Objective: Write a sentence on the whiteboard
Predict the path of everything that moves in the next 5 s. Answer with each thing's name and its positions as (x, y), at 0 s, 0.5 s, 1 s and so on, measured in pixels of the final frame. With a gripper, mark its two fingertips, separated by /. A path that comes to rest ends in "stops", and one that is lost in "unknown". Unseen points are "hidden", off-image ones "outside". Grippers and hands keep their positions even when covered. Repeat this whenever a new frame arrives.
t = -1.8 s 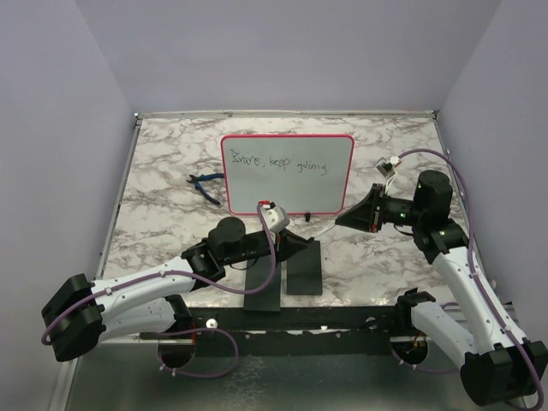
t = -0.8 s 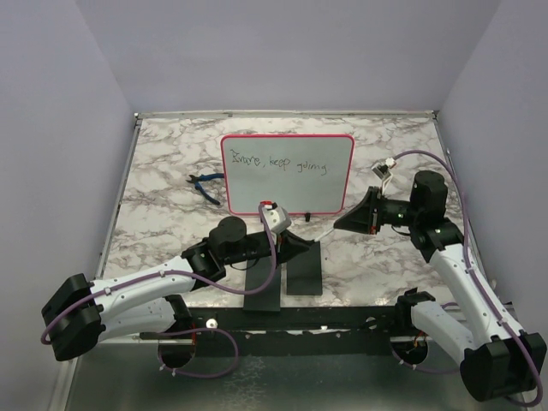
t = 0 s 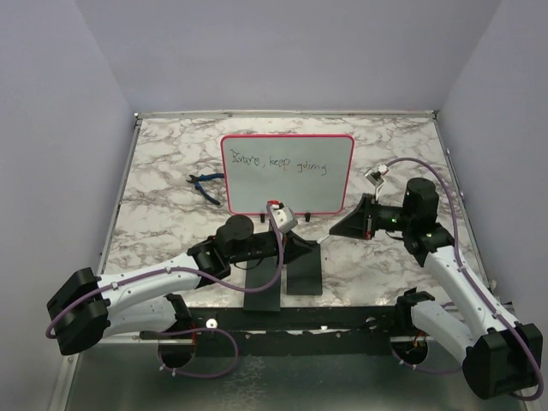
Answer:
white marker with black cap: (323, 239) (318, 241) (312, 247) (308, 253) (304, 259) (300, 264) (297, 267) (297, 267) (301, 263) (304, 259) hidden
robot's left gripper: (311, 245)/(312, 247) (309, 248)/(310, 250) (303, 254)/(304, 256) (299, 261)/(300, 263) (297, 266)/(298, 267) (293, 271)/(294, 272) (291, 274)/(292, 275) (290, 275)/(291, 276) (297, 266)/(298, 267) (305, 261)/(305, 262) (302, 264)/(303, 265)
robot's right gripper: (330, 231)/(330, 230) (322, 233)/(323, 232) (315, 240)/(316, 239) (309, 247)/(310, 247) (306, 253)/(307, 253) (299, 260)/(300, 259) (295, 264)/(296, 263) (293, 267)/(294, 266) (299, 257)/(300, 256) (304, 254)/(306, 252) (301, 259)/(302, 257)

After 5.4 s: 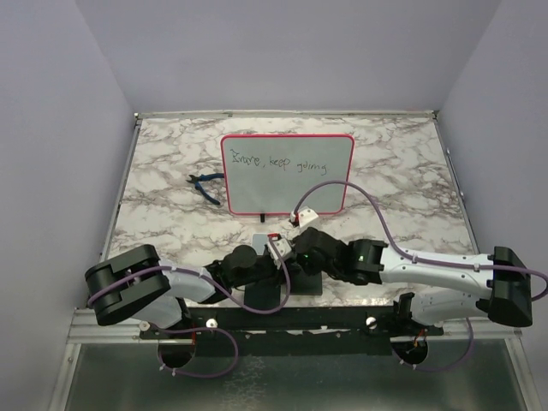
white marker with black cap: hidden hidden hidden hidden hidden (365, 222) (360, 220) (356, 213) stops
robot's left gripper: (298, 259)/(302, 266) (287, 252)/(296, 267) (276, 253)/(285, 263) (263, 236)/(279, 245) (247, 218)/(273, 224) (210, 193)/(239, 193) (179, 189)/(212, 187) (176, 192)/(209, 190) (163, 191)/(196, 184) (145, 167)/(181, 158) (145, 175)/(181, 166)
robot's right gripper: (299, 260)/(301, 259) (296, 263)/(298, 262) (294, 265)/(297, 264) (296, 265)/(299, 263) (326, 232)/(329, 231) (362, 216)/(365, 216) (363, 214)/(365, 214) (358, 199)/(369, 201) (383, 172)/(400, 176) (402, 161)/(428, 165) (406, 159)/(433, 163)

